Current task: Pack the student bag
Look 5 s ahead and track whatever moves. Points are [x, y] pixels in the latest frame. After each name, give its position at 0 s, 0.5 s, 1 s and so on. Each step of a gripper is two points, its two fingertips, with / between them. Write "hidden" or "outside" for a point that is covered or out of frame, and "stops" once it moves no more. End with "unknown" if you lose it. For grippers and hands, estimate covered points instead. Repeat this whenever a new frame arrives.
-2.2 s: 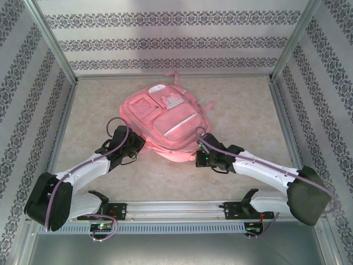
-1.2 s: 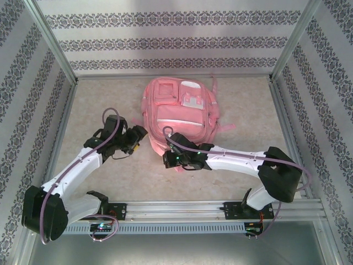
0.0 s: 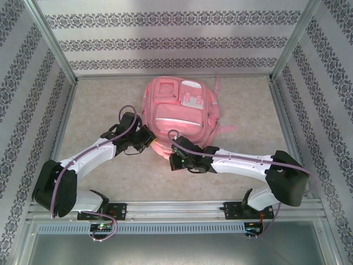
pink backpack: [180, 116] [180, 116] [176, 116] [172, 115] [171, 114] [172, 114] [172, 115] stops
robot's left gripper: [155, 139]/[155, 138] [152, 137]/[153, 136] [136, 126]/[141, 120] [130, 145]/[137, 134] [140, 148]/[145, 138] [147, 145]/[149, 142] [148, 141]/[148, 140] [148, 140]/[148, 140] [146, 145]/[150, 137] [147, 136]/[152, 128] [150, 133]/[153, 130]
robot's right gripper: [172, 161]/[172, 161] [190, 157]/[190, 157] [181, 156]/[182, 156] [153, 155]/[153, 155] [151, 155]/[151, 155] [151, 155]/[152, 155] [157, 155]/[157, 155] [163, 152]/[164, 152] [163, 154]/[163, 154] stops

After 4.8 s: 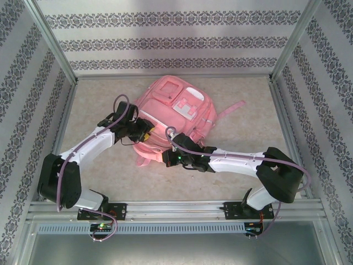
robot's left gripper: [150, 134]/[154, 129] [150, 129]/[150, 129] [151, 118]/[151, 118] [147, 119]/[151, 115] [142, 143]/[146, 138] [146, 144]/[150, 140] [146, 148]/[150, 143] [148, 143]/[148, 143] [147, 139]/[147, 139] stops
robot's right gripper: [163, 156]/[164, 156] [161, 156]/[162, 156] [166, 154]/[167, 154] [171, 153]/[171, 153] [171, 154]/[171, 154] [170, 154]/[171, 154] [170, 155]/[170, 155] [170, 155]/[171, 155] [173, 152]/[173, 152] [173, 154]/[173, 154] [177, 149]/[184, 148]

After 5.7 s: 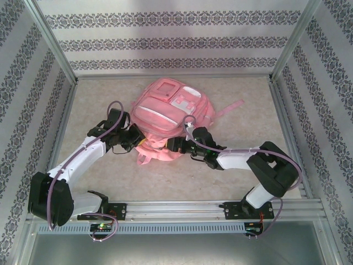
robot's right gripper: [166, 142]/[173, 142] [162, 146]/[167, 146] [165, 158]/[171, 155] [160, 160]/[167, 157] [161, 159]/[165, 157] [163, 158]/[164, 157] [165, 157]/[165, 156] [162, 158]/[162, 157] [166, 156]/[166, 156] [165, 158]/[166, 158] [164, 159]/[166, 159]

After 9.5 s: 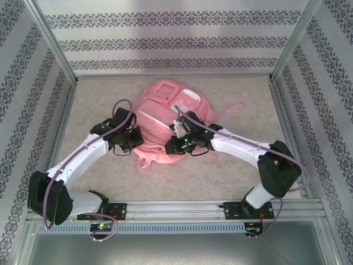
robot's left gripper: [142, 142]/[142, 142] [142, 143]/[142, 143] [142, 143]/[142, 143] [142, 143]/[142, 143] [142, 142]/[143, 142] [142, 141]/[142, 141] [143, 141]/[144, 141] [146, 142]/[147, 140] [155, 124]/[165, 123] [177, 128]/[184, 131] [182, 136]/[186, 138]
robot's right gripper: [165, 152]/[167, 152] [163, 149]/[166, 149] [161, 149]/[164, 150] [165, 151]/[166, 151] [168, 153]/[168, 153] [163, 152]/[163, 152] [172, 148]/[173, 148] [174, 151]/[175, 151] [182, 160]/[182, 160] [186, 157]/[186, 157] [188, 157]/[188, 157]

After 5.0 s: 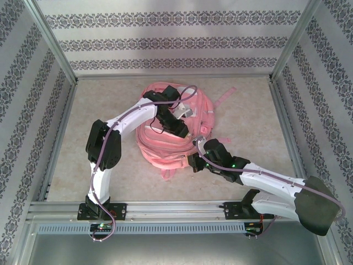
pink backpack: [174, 124] [174, 125] [172, 123] [169, 125] [167, 125] stops
robot's left gripper: [182, 137]/[186, 138] [182, 135]/[182, 135] [173, 114]/[174, 115] [169, 112]/[174, 114] [166, 138]/[176, 146] [178, 150]/[180, 162] [177, 147]/[179, 158] [177, 151]/[178, 152] [177, 150]/[177, 151] [174, 153]/[174, 154] [172, 154]/[172, 155]
robot's right gripper: [188, 157]/[188, 157] [187, 158]/[188, 158] [189, 156]/[190, 156] [196, 154]/[197, 154] [191, 155]/[192, 155] [190, 156]/[190, 156] [189, 155]/[190, 155] [189, 154]/[190, 154] [191, 150]/[192, 150] [185, 155]/[186, 155] [181, 154]/[181, 154]

